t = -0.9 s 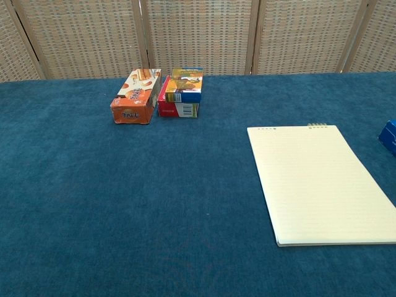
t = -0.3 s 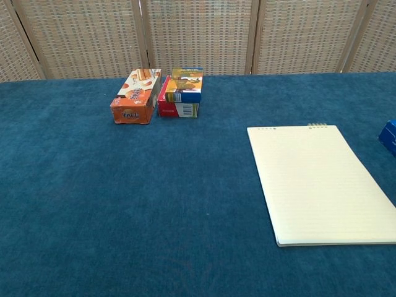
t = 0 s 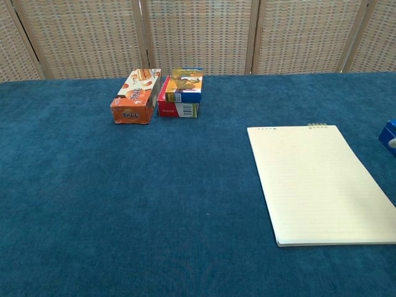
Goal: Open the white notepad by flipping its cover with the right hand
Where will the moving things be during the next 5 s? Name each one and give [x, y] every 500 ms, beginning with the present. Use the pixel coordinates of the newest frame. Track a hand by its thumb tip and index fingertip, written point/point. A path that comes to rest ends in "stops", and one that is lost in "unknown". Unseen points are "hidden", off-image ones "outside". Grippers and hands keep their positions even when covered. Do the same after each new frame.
white spiral notepad: [320, 183] [320, 183] [320, 183] [320, 183] [315, 179] [306, 171] [302, 166] [299, 165] [299, 170] [305, 190] [314, 218]
right robot hand: [395, 197]/[389, 144] [395, 230]/[355, 177] [395, 238]/[345, 185] [392, 243]/[340, 190] [383, 234]/[334, 184] [366, 212]/[323, 162] [348, 189]/[306, 139] [335, 174]/[314, 150] [330, 171]/[323, 163] [359, 180]/[351, 169] outside

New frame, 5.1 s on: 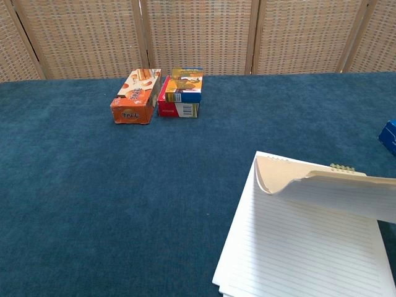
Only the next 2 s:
white spiral notepad: [315, 223] [317, 174] [308, 167] [310, 170] [304, 181]
right robot hand: outside [391, 108]/[394, 98] [359, 64]/[363, 55] [367, 66]/[367, 47] [368, 67]/[361, 17]

